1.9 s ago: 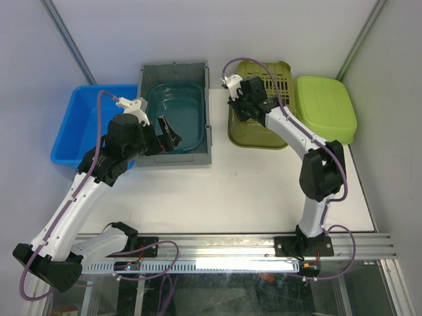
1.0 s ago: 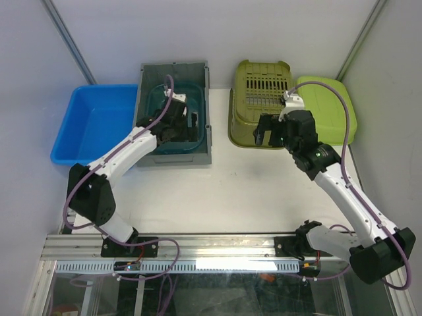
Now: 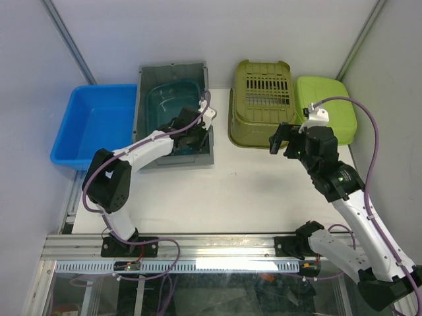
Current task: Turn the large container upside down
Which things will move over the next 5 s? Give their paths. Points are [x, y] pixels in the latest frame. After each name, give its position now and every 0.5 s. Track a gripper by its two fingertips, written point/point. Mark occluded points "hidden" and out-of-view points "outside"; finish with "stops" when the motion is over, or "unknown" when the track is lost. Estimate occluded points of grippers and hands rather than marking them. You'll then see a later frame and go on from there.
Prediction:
translucent teal tub: [174, 117] [165, 91] [203, 108] [255, 152] [269, 172] [279, 182] [295, 187] [298, 190] [297, 190] [290, 191] [298, 191]
robot's left gripper: [200, 142]/[202, 144] [195, 109]/[198, 110] [200, 91]/[203, 93] [246, 143]/[246, 144] [252, 151]/[251, 149] [253, 151]/[252, 149] [264, 155]/[265, 152] [261, 165]/[273, 155] [262, 156]/[279, 153] [254, 161]/[268, 157] [262, 161]/[266, 150]
robot's right gripper: [271, 138]/[296, 139] [275, 136]/[300, 139] [293, 131]/[318, 138] [343, 113]/[371, 127] [337, 111]/[366, 124] [333, 112]/[363, 125] [333, 118]/[363, 130] [318, 128]/[347, 137] [302, 136]/[330, 143] [299, 137]/[326, 145] [269, 149]/[293, 148]

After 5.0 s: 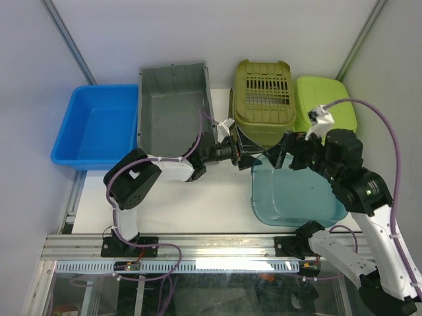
translucent teal tub: [299, 191] [301, 190] [310, 175] [319, 185] [320, 185] [321, 185] [327, 182] stops
large gray crate: [177, 115] [177, 115] [177, 115] [177, 115] [177, 115] [177, 115] [177, 115] [177, 115] [177, 115] [180, 116] [186, 117]
robot's left gripper: [262, 162]/[266, 150] [262, 162]/[265, 149] [261, 166]/[266, 153] [255, 164]/[263, 154] [216, 133]/[231, 128] [192, 138]/[211, 132] [192, 140]/[211, 134] [194, 135]/[214, 131] [202, 126]/[224, 123] [212, 123]/[215, 123] [213, 115]/[216, 114]
robot's right gripper: [264, 151]/[287, 149] [244, 177]/[261, 171] [258, 175]/[281, 174] [267, 173]/[292, 175] [258, 182]/[281, 183] [255, 183]/[278, 186] [258, 169]/[280, 175] [248, 158]/[269, 163] [257, 164]/[278, 168] stops

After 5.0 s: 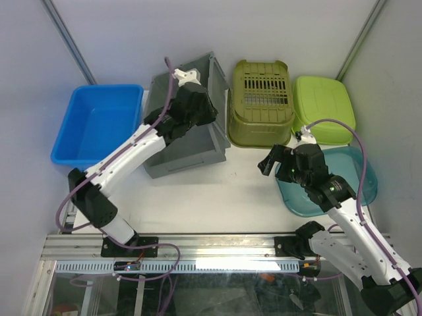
large gray crate: [187, 117] [186, 117] [187, 113] [193, 116] [185, 118] [179, 117] stops
robot's left gripper: [213, 113]/[216, 112] [193, 109]/[195, 107] [180, 108]/[180, 105] [178, 112]/[176, 108] [163, 121]/[165, 101] [142, 120]/[160, 106] [137, 105]/[159, 100] [148, 102]/[150, 102] stops
robot's right gripper: [260, 164]/[281, 170] [260, 164]/[281, 169] [260, 164]/[281, 169] [260, 164]/[281, 169] [260, 164]/[280, 169] [259, 165]/[280, 170] [258, 165]/[279, 170] [235, 168]/[250, 166] [179, 195]/[189, 177] [165, 183]/[177, 165] [172, 168]/[172, 168]

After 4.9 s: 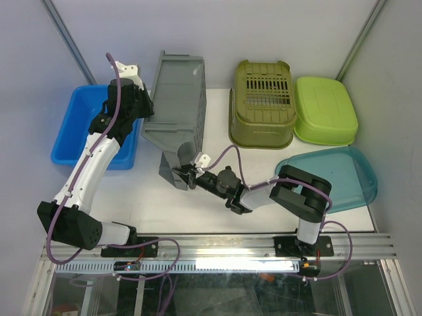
large gray crate: [176, 118] [181, 117] [190, 119] [191, 119] [191, 115] [191, 110] [194, 109] stops
blue plastic tub: [98, 126] [98, 126] [98, 126] [98, 126] [98, 126] [98, 126] [98, 126] [98, 126] [103, 127] [123, 119] [126, 101]
robot's left gripper: [150, 105]/[152, 104] [147, 109]/[149, 109] [147, 136]/[154, 135] [122, 122]/[145, 117] [112, 124]/[136, 115] [114, 128]/[138, 119] [117, 130]/[140, 121] [121, 136]/[143, 128] [136, 134]/[138, 134] [131, 105]/[134, 104] [123, 82]/[126, 81]
robot's right gripper: [172, 168]/[172, 168] [181, 168]/[181, 167] [193, 175]/[193, 174] [177, 171]/[177, 171] [172, 165]/[172, 164] [177, 154]/[177, 154] [182, 154]/[182, 153] [190, 166]/[195, 144] [204, 185]/[216, 161] [225, 180]/[242, 159] [221, 180]/[239, 163]

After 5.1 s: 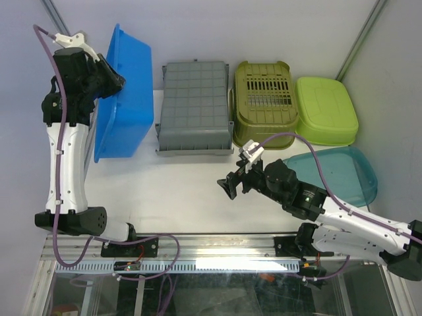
blue plastic tub: [124, 95] [124, 92] [122, 96] [125, 115] [120, 118] [117, 117] [119, 117] [120, 124] [119, 137] [113, 138] [113, 138]
robot's left gripper: [119, 80]/[122, 79] [113, 80]/[115, 78] [102, 84]/[103, 81] [106, 102]/[106, 100] [100, 108]/[99, 105] [90, 109]/[91, 106] [88, 111]/[88, 108] [82, 125]/[88, 115] [87, 134]/[97, 117] [110, 120]/[128, 107] [105, 159]/[126, 145]
robot's right gripper: [218, 180]/[236, 163] [192, 172]/[208, 155] [172, 171]/[183, 156] [185, 173]/[196, 157] [188, 175]/[200, 159] [185, 176]/[197, 161] [182, 175]/[195, 160] [182, 175]/[195, 160] [182, 175]/[194, 161] [186, 177]/[200, 163] [222, 168]/[242, 156]

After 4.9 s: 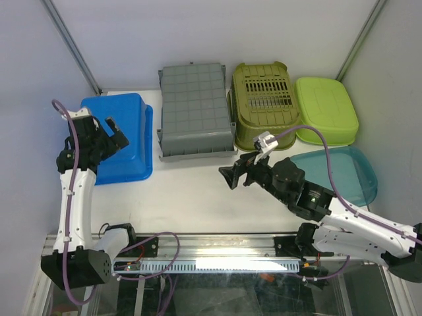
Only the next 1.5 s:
blue plastic tub: [113, 138] [112, 134] [113, 130] [113, 129]
robot's left gripper: [105, 154]/[126, 140] [114, 163]/[131, 147] [120, 138]/[140, 126] [156, 140]/[178, 138]
robot's right gripper: [220, 168]/[240, 156] [230, 167]/[253, 157] [234, 158]/[259, 151] [259, 135]/[282, 141]

